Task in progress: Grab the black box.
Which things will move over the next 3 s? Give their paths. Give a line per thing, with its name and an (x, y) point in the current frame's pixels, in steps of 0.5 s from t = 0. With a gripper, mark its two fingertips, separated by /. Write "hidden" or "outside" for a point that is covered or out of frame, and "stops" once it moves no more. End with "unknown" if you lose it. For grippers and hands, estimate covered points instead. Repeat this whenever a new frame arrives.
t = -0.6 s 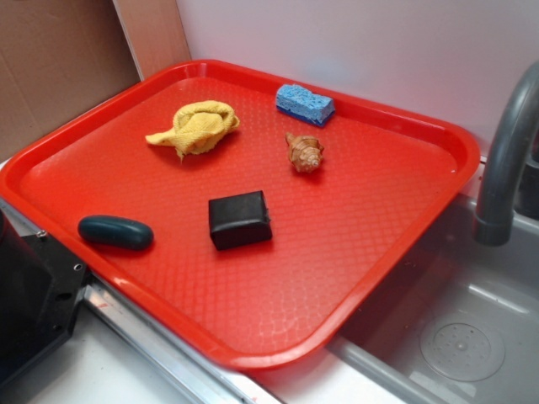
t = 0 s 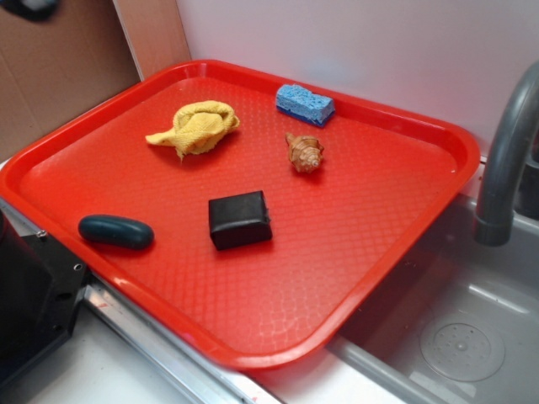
black box: (240, 221) (240, 221) (242, 218) (260, 214) (233, 183) (157, 97) (98, 36)
robot's right gripper: (50, 34)/(86, 52) (203, 168)/(224, 206) (222, 210)/(233, 258) (250, 216)/(257, 261) (229, 200)/(235, 239) (139, 125)/(156, 149) (75, 50)/(120, 70)

